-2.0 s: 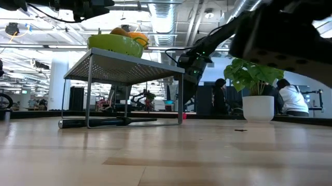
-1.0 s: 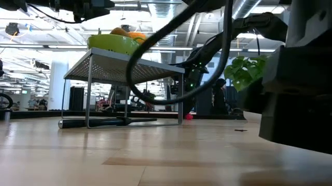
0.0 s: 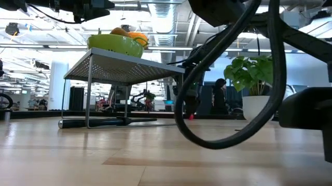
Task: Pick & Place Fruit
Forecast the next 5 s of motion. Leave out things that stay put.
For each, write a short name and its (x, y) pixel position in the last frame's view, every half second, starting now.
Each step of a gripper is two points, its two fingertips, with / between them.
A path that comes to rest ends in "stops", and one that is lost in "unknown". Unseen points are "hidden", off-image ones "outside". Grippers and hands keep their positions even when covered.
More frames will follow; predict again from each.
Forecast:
red radish: (190, 116) (191, 116) (194, 115) (200, 110) (212, 101) (229, 85) (263, 103) (279, 120) (281, 124) stops
robot's left gripper: (110, 13)/(115, 7) (110, 13)/(115, 7) (110, 13)/(115, 7) (110, 13)/(115, 7) (111, 16)/(115, 10) (110, 15)/(115, 9) (110, 14)/(115, 8) (106, 19)/(112, 15) (98, 25)/(108, 24) (83, 37)/(95, 42) (71, 40)/(83, 46)
robot's right gripper: (189, 120)/(191, 120) (191, 120)/(192, 121) (193, 119)/(194, 120) (198, 110)/(198, 113) (216, 102)/(215, 107) (221, 77)/(220, 83) (268, 104)/(265, 107) (281, 131)/(276, 132) (267, 112)/(261, 117) (246, 99)/(242, 105) (202, 81)/(201, 83)

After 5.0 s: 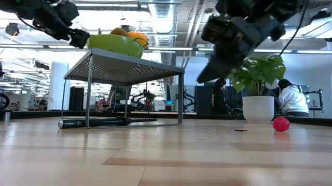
gray perforated metal shelf: (123, 85) (123, 85) (124, 86) (130, 89) (136, 91) (138, 92) (139, 93) (140, 93) (140, 93) (146, 93) (151, 93)
green colander with produce: (116, 48) (116, 48) (118, 50) (130, 53) (141, 56) (146, 58) (148, 59) (148, 59) (149, 59) (155, 59) (160, 58)
robot's left gripper: (71, 40)/(83, 46) (65, 39)/(77, 45) (65, 39)/(77, 45) (65, 39)/(77, 45) (65, 39)/(76, 45) (66, 39)/(76, 44) (68, 40)/(78, 45) (82, 57)/(91, 62) (88, 77)/(97, 80) (97, 82)/(106, 82) (101, 75)/(108, 74)
robot's right gripper: (202, 81)/(201, 83) (172, 97)/(172, 97) (175, 100)/(175, 100) (182, 102)/(182, 102) (191, 106)/(191, 106) (200, 108)/(200, 108) (202, 98)/(202, 98) (207, 46)/(207, 46) (221, 27)/(221, 27) (223, 28)/(223, 28) (222, 30)/(222, 30)

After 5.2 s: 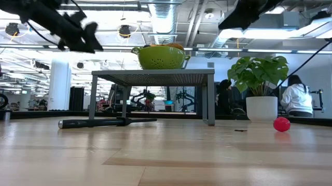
red radish: (282, 124) (282, 124) (282, 124) (282, 124) (282, 124) (281, 124) (280, 124) (265, 115) (213, 63) (170, 30) (162, 33)
robot's left gripper: (96, 55)/(104, 53) (100, 40)/(105, 34) (104, 34)/(108, 27) (106, 36)/(110, 29) stops
robot's right gripper: (219, 29)/(219, 29) (258, 50)/(258, 50) (305, 85)/(297, 88) (290, 115)/(279, 113) (282, 131)/(275, 129) (280, 131)/(276, 129) (281, 131)/(277, 130) (280, 130)/(276, 130) (213, 67)/(210, 72) (163, 16)/(164, 20) (156, 35)/(158, 38)

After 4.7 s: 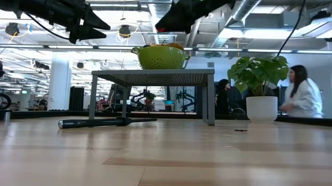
red radish: (161, 28) (162, 36) (163, 45) hidden hidden hidden hidden hidden hidden hidden hidden
small dark stem piece: (241, 130) (241, 130) (241, 130) (241, 130) (241, 130) (241, 130) (241, 130) (242, 131) (244, 116) (220, 74) (187, 37)
robot's right gripper: (157, 26)/(159, 29) (157, 36)/(159, 39) (159, 39)/(163, 43) (174, 8)/(175, 16) (232, 31)/(230, 37) (245, 80)/(245, 85) (242, 126)/(243, 126) (244, 139)/(245, 139) (252, 130)/(252, 130) (220, 78)/(220, 78) (185, 36)/(185, 36)

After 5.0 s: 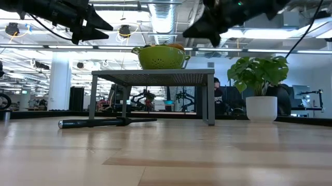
small dark stem piece: (187, 37) (169, 34) (164, 38) hidden hidden hidden hidden hidden hidden hidden hidden
robot's left gripper: (109, 37)/(113, 30) (109, 37)/(113, 30) (109, 37)/(113, 30) (109, 37)/(113, 30) (109, 37)/(113, 30) (111, 36)/(114, 28) (116, 41)/(118, 33) (118, 40)/(117, 28) (117, 61)/(118, 49) (106, 91)/(111, 83) (112, 117)/(119, 115)
robot's right gripper: (185, 36)/(185, 36) (167, 32)/(167, 32) (160, 42)/(160, 42) (158, 37)/(160, 40) (186, 10)/(186, 18) (228, 28)/(227, 30) (248, 35)/(248, 35) (262, 24)/(262, 24) (266, 23)/(266, 23) stops

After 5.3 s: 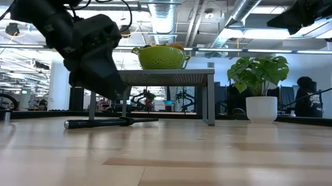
black utensil with silver cap: (111, 122) (114, 122) (114, 122) (109, 122) (109, 122) (111, 122) (114, 95) (107, 61) (101, 56) (104, 63) (116, 64)
robot's left gripper: (118, 99)/(124, 91) (109, 118)/(117, 117) (116, 94)/(124, 86) (108, 115)/(115, 114) (107, 126)/(113, 126) (109, 126)/(112, 127) (114, 108)/(116, 106) (116, 55)/(117, 49) (99, 58)/(101, 54) (102, 68)/(106, 66) (116, 68)/(120, 66)

